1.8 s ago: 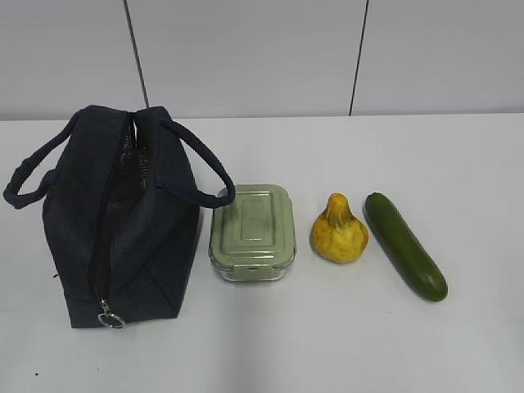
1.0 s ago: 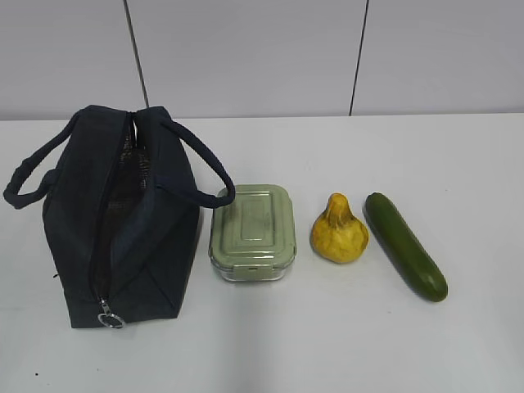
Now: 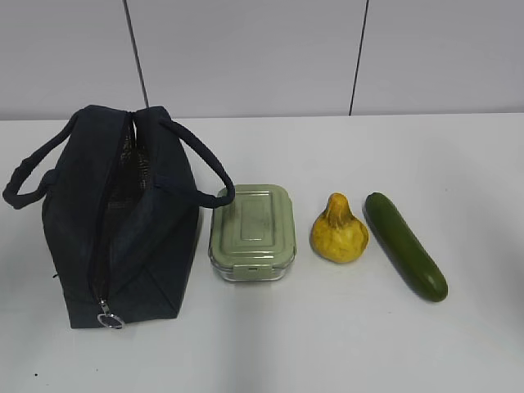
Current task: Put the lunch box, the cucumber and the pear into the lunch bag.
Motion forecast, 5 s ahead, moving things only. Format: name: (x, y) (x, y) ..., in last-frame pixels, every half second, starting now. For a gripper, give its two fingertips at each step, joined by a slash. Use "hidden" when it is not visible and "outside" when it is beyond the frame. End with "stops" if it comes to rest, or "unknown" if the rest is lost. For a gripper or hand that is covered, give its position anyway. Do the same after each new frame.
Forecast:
green cucumber: (406, 246) (406, 246) (406, 246) (406, 246) (406, 246) (406, 242) (408, 207) (284, 133) (143, 106) (91, 96) (121, 143)
robot's left gripper: outside (21, 167)/(55, 170) (68, 206)/(80, 207) (77, 206)/(80, 206) (78, 206)/(80, 206) (78, 205)/(80, 205) (77, 205)/(80, 205) stops
robot's right gripper: outside (494, 155)/outside (440, 147)/(473, 143) (410, 194)/(439, 191) (390, 241)/(419, 229) (388, 250)/(418, 236) (394, 257)/(417, 247) (283, 117)/(309, 116) (105, 127)/(137, 131) (73, 109)/(105, 117) (100, 153)/(129, 154)

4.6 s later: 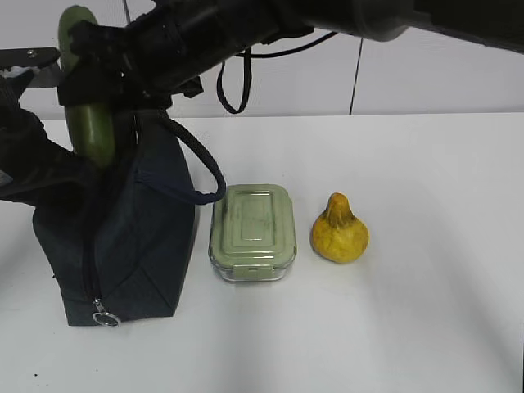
green cucumber: (86, 88) (129, 156) (137, 173) hidden hidden hidden hidden hidden hidden hidden hidden
yellow pear: (339, 231) (339, 231) (339, 231) (339, 231) (339, 231) (339, 231) (318, 208) (208, 105) (158, 157) (129, 213) (124, 223)
robot's right gripper: (68, 94)/(100, 104) (115, 169)/(143, 167) (118, 187)/(160, 181) (183, 124)/(224, 108) (306, 187)/(343, 171) (318, 213)/(349, 199) (327, 206)/(338, 201) (188, 58)/(200, 58) (124, 123)/(137, 122) (128, 159)/(161, 150) (287, 147)/(314, 152)

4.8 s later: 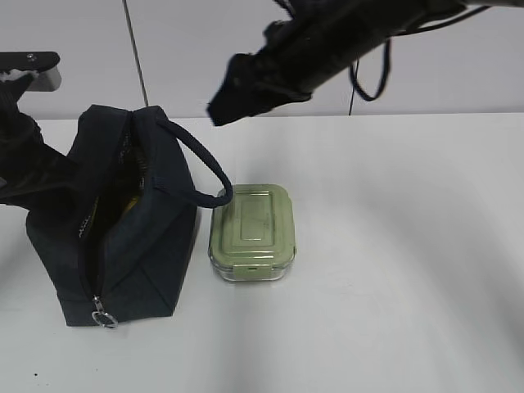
green lidded lunch box: (252, 233) (252, 233) (252, 233) (251, 233) (251, 233) (251, 233) (251, 230) (252, 197) (268, 164) (267, 124) (157, 86)
robot's right gripper: (220, 117)/(248, 110) (287, 188)/(310, 202) (273, 207)/(294, 225) (272, 213)/(293, 231) (270, 220)/(292, 238) (264, 224)/(286, 243) (266, 226)/(281, 241) (267, 224)/(281, 237) (277, 151)/(290, 163) (303, 125)/(317, 137) (167, 69)/(187, 83)

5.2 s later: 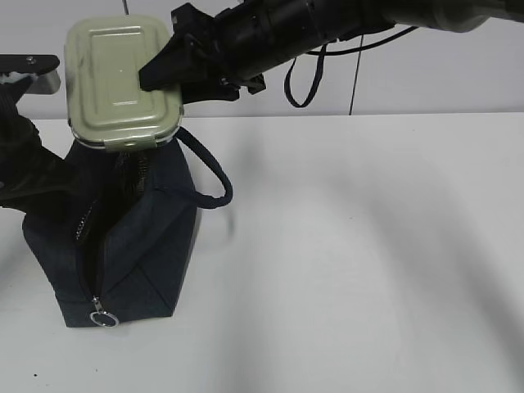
dark blue lunch bag: (114, 216) (119, 219) (126, 215) (123, 218) (124, 215) (123, 215) (117, 208) (146, 206) (181, 205) (216, 204) (246, 205)
green lidded lunch box: (124, 84) (137, 145) (175, 172) (150, 190) (162, 200) (162, 201) hidden hidden hidden (229, 201) (262, 209)
yellow pear: hidden (131, 247) (139, 247) (122, 254) (134, 254) (134, 254) hidden hidden hidden hidden (226, 251)
robot's left gripper: (66, 215)/(69, 216) (65, 217)/(68, 217) (66, 217)/(69, 217) (67, 216)/(70, 217) (69, 216)/(71, 216) (69, 216)/(71, 216) (73, 209)/(76, 209) (84, 192)/(86, 192) (136, 163)/(139, 164) (169, 181)/(180, 184) (138, 126)/(172, 133)
robot's right gripper: (146, 77)/(168, 90) (156, 138)/(180, 140) (187, 165)/(211, 162) (144, 179)/(177, 171) (164, 127)/(202, 116) (180, 168)/(211, 158) (169, 160)/(169, 160) (192, 121)/(192, 121) (248, 120)/(248, 120) (260, 153)/(272, 150) (283, 131)/(316, 121)

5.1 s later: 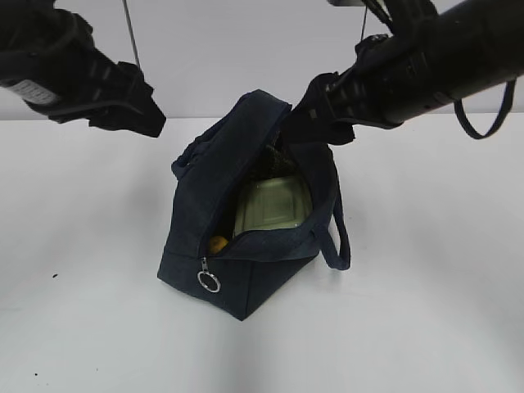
robot's left gripper: (123, 118)/(158, 126) (87, 172)/(121, 184) (86, 174)/(120, 185) (84, 179)/(118, 191) (85, 174)/(118, 186) stops
robot's right gripper: (285, 134)/(317, 122) (298, 156)/(331, 143) (377, 247)/(408, 227) (288, 310)/(317, 276) (264, 324)/(291, 290) (216, 346)/(240, 318) (197, 315)/(221, 293) (188, 303)/(210, 285) (187, 302)/(204, 288) (182, 299)/(198, 286) (197, 284)/(197, 284)

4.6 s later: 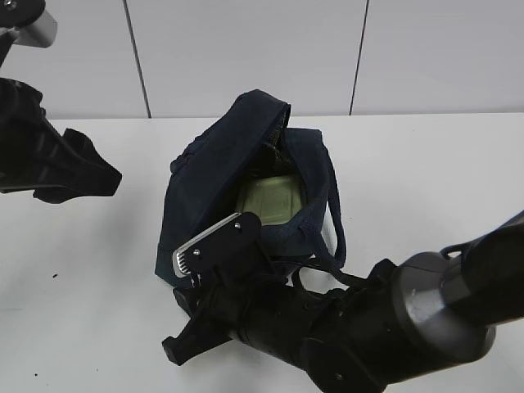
dark blue lunch bag: (248, 205) (248, 205) (249, 204) (246, 210) (245, 213) (245, 213) (247, 215) (253, 211) (257, 208) (248, 212) (242, 219)
robot's left gripper: (85, 172)/(116, 183) (85, 172)/(116, 183) (80, 173)/(107, 186) (118, 205)/(138, 226) (152, 221)/(167, 252) (170, 238)/(184, 267) (188, 251)/(189, 252) (195, 252)/(195, 252) (196, 243)/(197, 244) (194, 254)/(194, 254) (184, 278)/(184, 278)
robot's right gripper: (182, 295)/(199, 282) (197, 284)/(198, 284) (197, 273)/(198, 273) (201, 240)/(201, 240) (201, 244)/(202, 244) (199, 244)/(199, 244) (197, 241)/(198, 241) (258, 162)/(258, 161) (254, 149)/(255, 149) (201, 180)/(202, 180) (236, 145)/(236, 145)

